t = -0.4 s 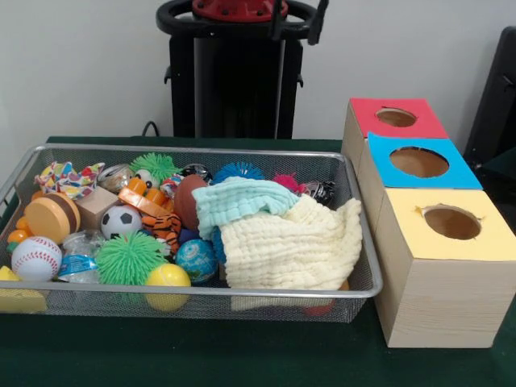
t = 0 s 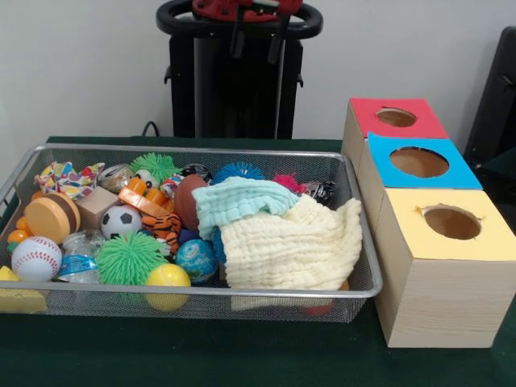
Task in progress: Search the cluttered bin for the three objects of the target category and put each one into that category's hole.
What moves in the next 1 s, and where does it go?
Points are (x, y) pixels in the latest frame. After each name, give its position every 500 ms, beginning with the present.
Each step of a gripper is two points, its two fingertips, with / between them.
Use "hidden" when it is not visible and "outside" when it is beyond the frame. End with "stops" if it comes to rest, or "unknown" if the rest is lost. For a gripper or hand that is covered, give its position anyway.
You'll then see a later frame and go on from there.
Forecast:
gripper: (267, 58)/(240, 54) (228, 85)/(201, 81) (201, 101)/(174, 97)

